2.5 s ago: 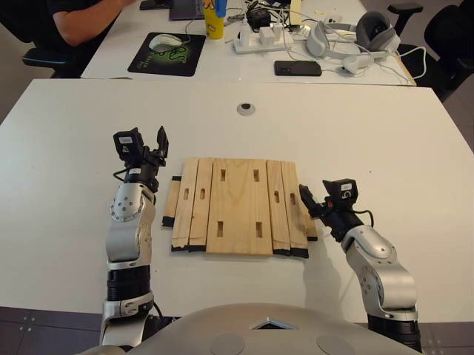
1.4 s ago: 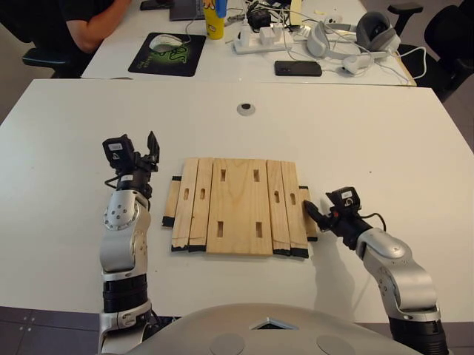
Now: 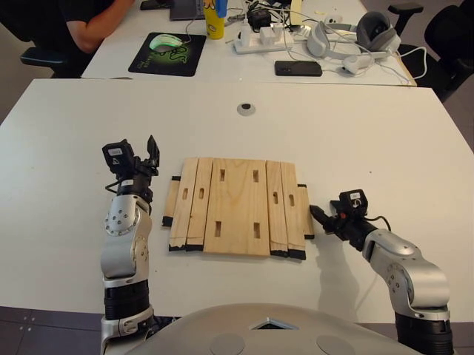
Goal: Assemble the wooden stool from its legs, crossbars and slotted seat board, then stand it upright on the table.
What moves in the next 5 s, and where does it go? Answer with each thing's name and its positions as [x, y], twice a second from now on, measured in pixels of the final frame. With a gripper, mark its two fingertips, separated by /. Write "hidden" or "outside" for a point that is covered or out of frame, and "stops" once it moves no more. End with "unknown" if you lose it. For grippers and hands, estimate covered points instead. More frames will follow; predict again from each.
short wooden crossbar with black ends: [306, 212] [305, 212] [307, 210] [314, 205] [315, 204] [319, 200] [324, 195] [289, 169] [254, 143] [244, 138] [241, 138]
left gripper: [125, 139]/[152, 135] [122, 143]/[149, 138] [120, 144]/[147, 139] [121, 145]/[148, 140] [123, 145]/[149, 140] [126, 142]/[152, 138] [129, 138]/[155, 134] [176, 121]/[196, 120] [222, 105]/[238, 106] [231, 102]/[244, 108] [229, 104]/[241, 115]
right gripper: [310, 206]/[330, 200] [308, 203]/[329, 198] [302, 210]/[321, 203] [309, 205]/[329, 195] [309, 203]/[329, 199] [314, 202]/[331, 199] [321, 200]/[334, 197] [285, 176]/[298, 170] [249, 151]/[262, 143] [240, 148]/[253, 139] [238, 149]/[250, 141]

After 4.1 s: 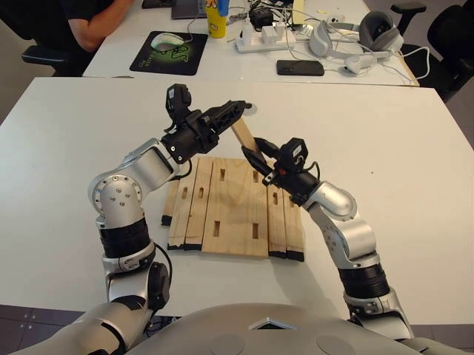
short wooden crossbar with black ends: [247, 138] [243, 138] [240, 138] [236, 140] [225, 146] [205, 157] [185, 168] [186, 177] [186, 168] [184, 173] [182, 176]
left gripper: [232, 101]/[246, 103] [230, 103]/[243, 109] [228, 104]/[241, 115] [225, 107]/[236, 117] [214, 113]/[225, 123] [192, 125]/[203, 135] [170, 138]/[181, 146] [170, 149]/[181, 156] [169, 139]/[181, 146] [166, 146]/[178, 152] [163, 151]/[175, 156]
right gripper: [241, 146]/[255, 138] [239, 148]/[252, 139] [239, 148]/[252, 139] [244, 142]/[259, 133] [251, 140]/[269, 131] [261, 144]/[284, 138] [271, 148]/[300, 144] [264, 151]/[293, 147] [256, 152]/[283, 146] [253, 152]/[280, 144] [247, 151]/[274, 142]

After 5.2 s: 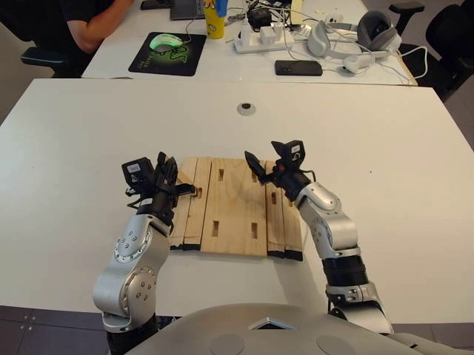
short wooden crossbar with black ends: [181, 177] [184, 176] [188, 175] [189, 180] [190, 184] [191, 185] stops
left gripper: [161, 152]/[173, 157] [168, 151]/[179, 156] [174, 149]/[184, 155] [178, 155]/[187, 161] [182, 161]/[191, 167] [185, 162]/[194, 167] [180, 176]/[203, 178] [184, 154]/[208, 160] [195, 125]/[210, 129] [203, 107]/[212, 108] [203, 121]/[212, 121]
right gripper: [245, 151]/[271, 141] [244, 150]/[270, 141] [244, 150]/[270, 140] [241, 151]/[267, 140] [239, 152]/[265, 140] [238, 152]/[264, 138] [239, 154]/[265, 143] [242, 161]/[268, 152] [247, 159]/[273, 152] [251, 158]/[278, 152] [252, 158]/[279, 152]

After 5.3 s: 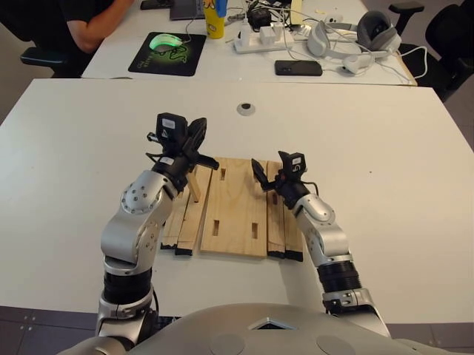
slotted wooden leg with black tip: [291, 212] [291, 212] [291, 212] [291, 212] [291, 212] [294, 214] [301, 219] stops
left gripper: [199, 119]/[206, 118] [200, 120]/[207, 119] [190, 102]/[198, 101] [192, 93]/[201, 92] [196, 119]/[205, 120] [180, 120]/[191, 127] [179, 168]/[194, 184] [182, 180]/[200, 200] [186, 183]/[206, 204] [189, 180]/[211, 196] [193, 177]/[206, 184]
right gripper: [252, 158]/[278, 152] [250, 159]/[277, 152] [250, 160]/[276, 152] [250, 160]/[277, 153] [250, 163]/[276, 155] [258, 165]/[285, 159] [275, 166]/[304, 164] [270, 161]/[299, 158] [260, 157]/[288, 151] [253, 157]/[280, 150] [249, 158]/[276, 150]

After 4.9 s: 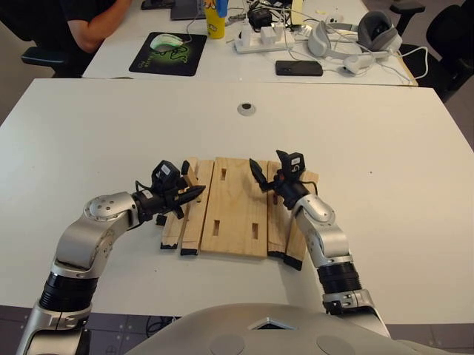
short wooden crossbar with black ends: [193, 181] [191, 161] [199, 119] [222, 134] [213, 129] [227, 132] [233, 139] [236, 144] [236, 147] [232, 148] [231, 147]
slotted wooden leg with black tip: [198, 206] [201, 189] [210, 150] [223, 154] [216, 151] [230, 155] [235, 162] [238, 167] stops
left gripper: [193, 180]/[206, 186] [193, 159]/[206, 165] [204, 113]/[216, 123] [224, 108]/[234, 120] [212, 103]/[224, 114] [223, 104]/[236, 115] [230, 111]/[243, 123] [232, 117]/[245, 129] [233, 121]/[246, 132] [240, 123]/[251, 138] [232, 118]/[253, 147]
right gripper: [250, 158]/[276, 150] [254, 153]/[279, 148] [275, 125]/[290, 135] [279, 104]/[280, 122] [303, 107]/[300, 128] [268, 123]/[269, 143] [268, 124]/[272, 147] [268, 129]/[275, 145] [267, 133]/[275, 146] stops

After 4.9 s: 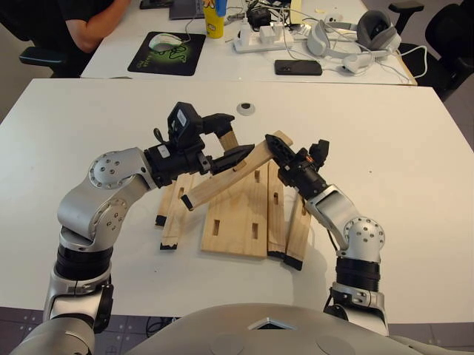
short wooden crossbar with black ends: [231, 147] [232, 146] [238, 141] [245, 132] [257, 119] [251, 136] [252, 158] [262, 163] [264, 163] [261, 163] [261, 117]
slotted wooden leg with black tip: [238, 170] [238, 170] [245, 163] [255, 145] [272, 115] [263, 120] [254, 122] [259, 121] [259, 118] [257, 117] [276, 89]
left gripper: [235, 118]/[255, 146] [223, 121]/[244, 152] [144, 62]/[164, 79] [155, 68]/[179, 83] [170, 66]/[195, 79] [187, 67]/[211, 81] [210, 71]/[229, 89] [224, 77]/[240, 98] [231, 85]/[249, 106] [237, 90]/[251, 112] [212, 100]/[229, 121]
right gripper: [265, 135]/[273, 147] [266, 135]/[273, 147] [273, 126]/[281, 138] [278, 99]/[288, 109] [288, 62]/[294, 63] [271, 70]/[271, 63] [248, 78]/[248, 71] [251, 84]/[250, 75] [251, 83]/[250, 74] [247, 83]/[247, 73] [282, 37]/[290, 35]

